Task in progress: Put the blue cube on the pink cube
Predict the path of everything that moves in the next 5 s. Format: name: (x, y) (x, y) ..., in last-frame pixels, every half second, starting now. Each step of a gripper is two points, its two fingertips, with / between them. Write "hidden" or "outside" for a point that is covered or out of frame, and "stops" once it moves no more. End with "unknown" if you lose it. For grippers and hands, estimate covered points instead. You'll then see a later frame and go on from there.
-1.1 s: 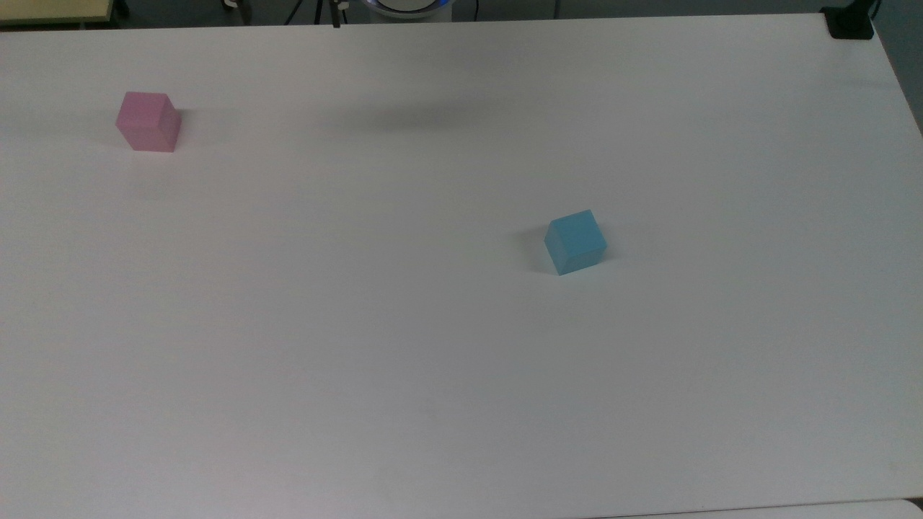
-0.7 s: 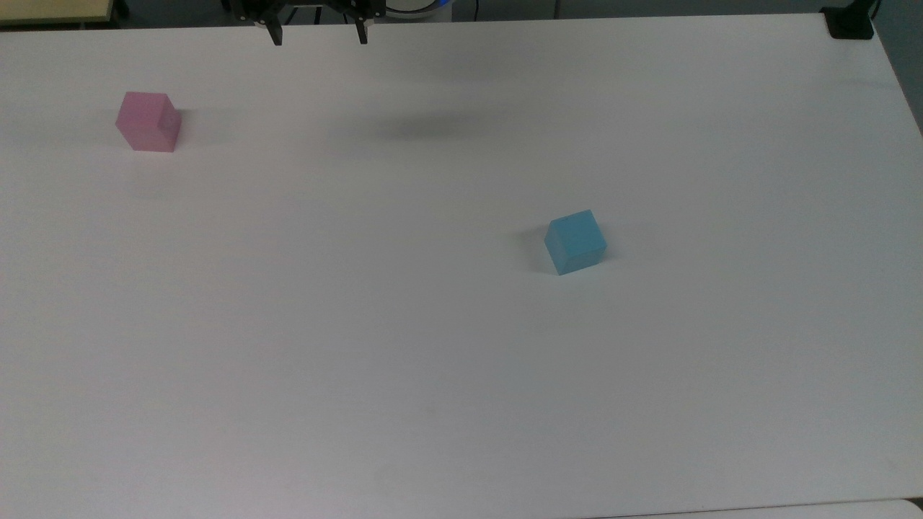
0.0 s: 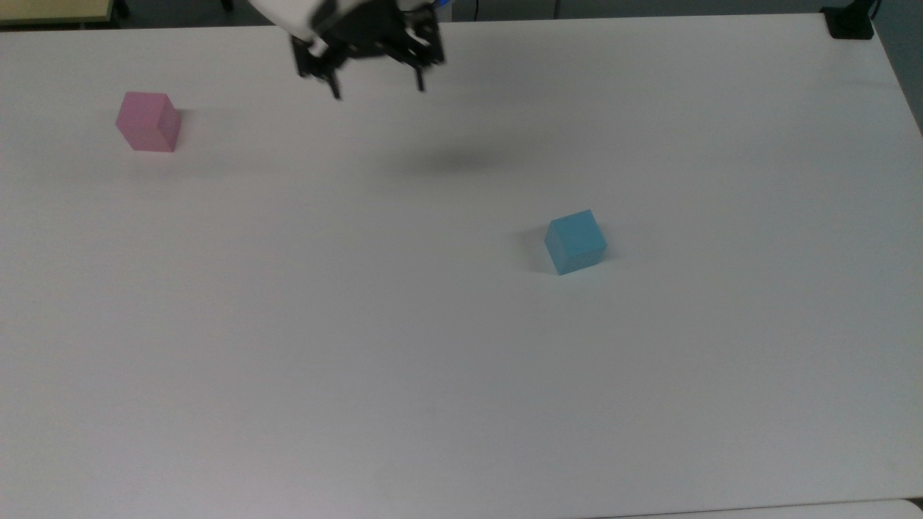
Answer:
blue cube: (575, 242) (575, 242) (575, 242) (576, 242) (582, 249) (427, 189) (216, 136) (147, 104) (125, 80) (123, 92) (126, 91)
black two-finger gripper: (339, 99)/(423, 92) (494, 194)/(564, 180) (530, 230)/(598, 218) (547, 244)/(610, 235) (559, 251)/(610, 241) (398, 178)/(456, 181) (184, 129)/(240, 144) (116, 96)/(169, 111) (95, 71)/(148, 86) (91, 84)/(145, 99) (93, 84)/(152, 97)

